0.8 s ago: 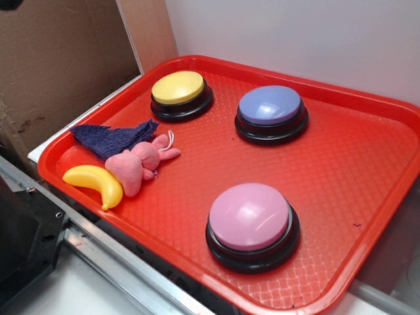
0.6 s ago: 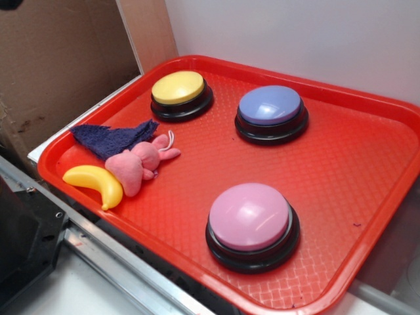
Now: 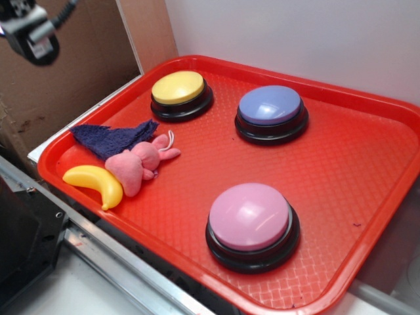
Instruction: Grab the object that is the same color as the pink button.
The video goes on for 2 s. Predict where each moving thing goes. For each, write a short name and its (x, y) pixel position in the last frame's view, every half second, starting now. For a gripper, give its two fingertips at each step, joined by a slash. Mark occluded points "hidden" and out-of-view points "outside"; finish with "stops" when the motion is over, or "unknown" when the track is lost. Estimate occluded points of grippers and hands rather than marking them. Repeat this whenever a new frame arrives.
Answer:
pink plush bunny: (138, 163) (138, 163) (138, 163) (135, 161) (125, 119)
robot's right gripper: (15, 31)/(45, 50) (84, 109)/(116, 128) (112, 152)/(148, 170) (122, 171)/(153, 185) (111, 131)/(136, 144)

